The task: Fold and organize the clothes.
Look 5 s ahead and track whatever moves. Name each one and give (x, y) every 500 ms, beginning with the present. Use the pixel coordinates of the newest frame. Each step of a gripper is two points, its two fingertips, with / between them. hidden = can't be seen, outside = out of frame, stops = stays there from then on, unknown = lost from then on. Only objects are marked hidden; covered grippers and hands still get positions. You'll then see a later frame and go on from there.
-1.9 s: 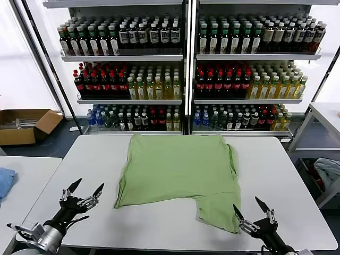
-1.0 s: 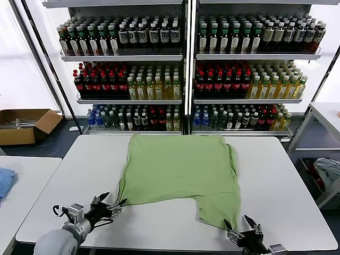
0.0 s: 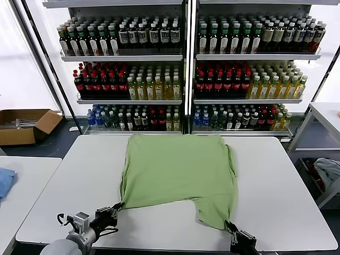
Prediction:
green polo shirt: (180, 175) (179, 181) (176, 189) (174, 185) (174, 178) (174, 173) (174, 173) (175, 174) (176, 175) (171, 186) (166, 198)
robot's left gripper: (123, 203)/(124, 203) (119, 208)/(120, 208) (108, 220)/(109, 220) (108, 200)/(110, 201) (113, 184)/(114, 185) (108, 178)/(113, 179) (101, 184)/(117, 188) (110, 194)/(123, 197) (117, 198)/(119, 198) (112, 208)/(113, 208) (99, 227)/(101, 227)
robot's right gripper: (226, 222)/(225, 222) (232, 232)/(231, 233) (232, 232)/(231, 233) (232, 194)/(230, 194) (221, 172)/(220, 172) (222, 171)/(215, 173) (236, 188)/(218, 193) (233, 198)/(223, 200) (231, 203)/(229, 204) (227, 216)/(225, 216) (224, 234)/(223, 235)

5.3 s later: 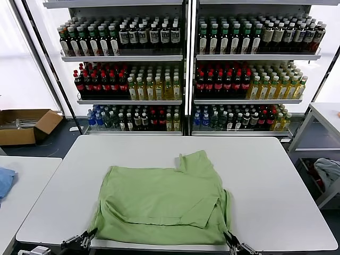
green polo shirt: (164, 204) (164, 204) (164, 205) (164, 205) (164, 205) (164, 205) (164, 205) (163, 204) (163, 206) (162, 213) (163, 219)
robot's left gripper: (94, 227)/(98, 228) (74, 205)/(91, 208) (86, 179)/(105, 183) (96, 164)/(112, 168) (104, 162)/(120, 166) (111, 169)/(122, 171) (117, 170)/(118, 170) (118, 162)/(119, 162) (111, 167)/(112, 167) (102, 186)/(103, 186) (94, 198)/(100, 201)
robot's right gripper: (229, 228)/(223, 230) (235, 192)/(217, 198) (222, 159)/(205, 166) (218, 149)/(203, 153) (213, 150)/(198, 154) (206, 154)/(197, 157) (200, 155)/(199, 156) (201, 149)/(200, 149) (213, 164)/(212, 165) (222, 198)/(221, 198) (235, 207)/(227, 208)

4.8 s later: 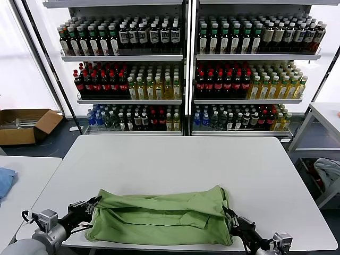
green polo shirt: (163, 218) (163, 219) (163, 219) (156, 218) (138, 214) (120, 211) (91, 204) (87, 201) (99, 204) (104, 206) (105, 207)
robot's left gripper: (100, 196)/(102, 196) (81, 197)/(95, 202) (79, 203)/(102, 204) (89, 213)/(110, 212) (101, 216)/(108, 216) (86, 204)/(87, 204) (26, 172)/(28, 172) (47, 162)/(49, 162) (89, 177)/(90, 177) (120, 196)/(124, 197) (119, 193)/(136, 198)
robot's right gripper: (225, 210)/(222, 210) (261, 195)/(246, 195) (288, 192)/(265, 192) (293, 192)/(270, 191) (294, 191)/(270, 190) (291, 188)/(267, 188) (288, 185)/(264, 185) (285, 186)/(262, 187) (281, 189)/(258, 189) stops

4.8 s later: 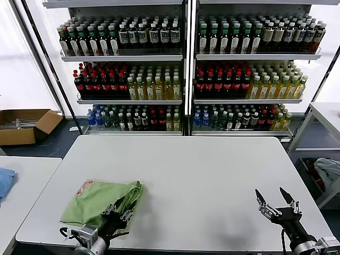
green polo shirt: (105, 207) (105, 207) (106, 207) (106, 207) (108, 206) (98, 204) (50, 195) (35, 192) (72, 196) (101, 200) (113, 202)
robot's left gripper: (125, 197)/(137, 200) (90, 186)/(112, 190) (69, 194)/(90, 194) (75, 198)/(94, 196) (84, 200)/(94, 199) (80, 198)/(82, 198) (24, 183)/(26, 183) (4, 166)/(6, 166) (92, 182)/(93, 182) (134, 191)/(135, 191) (141, 187)/(149, 187)
robot's right gripper: (278, 190)/(255, 191) (277, 190)/(253, 191) (274, 191)/(251, 192) (273, 191)/(250, 192) (273, 191)/(250, 192) (271, 189)/(249, 191) (270, 189)/(248, 190) (274, 189)/(251, 190) (279, 191)/(256, 192) (276, 192)/(253, 193) (251, 190)/(229, 193)

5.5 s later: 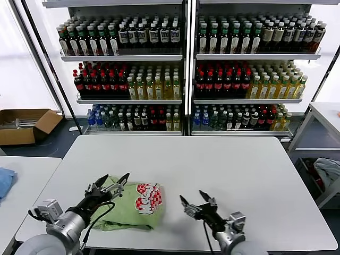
green polo shirt: (125, 205) (125, 205) (127, 205) (149, 206) (166, 206) stops
robot's left gripper: (112, 175)/(131, 174) (95, 176)/(116, 174) (89, 178)/(111, 175) (91, 181)/(112, 177) (91, 183)/(112, 178) (92, 185)/(113, 180) (92, 186)/(113, 181) (87, 183)/(108, 178) (76, 177)/(97, 173) (68, 175)/(90, 172) (67, 174)/(89, 172)
robot's right gripper: (198, 194)/(179, 198) (160, 207)/(143, 214) (148, 214)/(143, 217) (176, 212)/(175, 213) (204, 205)/(197, 209) (200, 186)/(182, 193) (187, 196)/(168, 204) (207, 169)/(186, 176) (250, 168)/(227, 171) (269, 181)/(245, 182) (274, 183)/(249, 184)

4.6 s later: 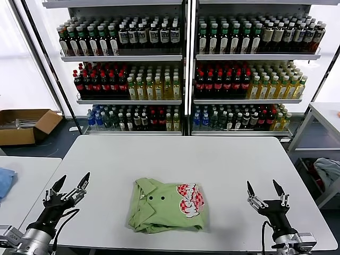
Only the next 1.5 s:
robot's left gripper: (67, 175)/(89, 172) (66, 174)/(88, 171) (63, 174)/(85, 171) (60, 174)/(82, 170)
robot's right gripper: (271, 182)/(247, 182) (274, 183)/(249, 184) (277, 186)/(252, 187) (281, 188)/(256, 188)

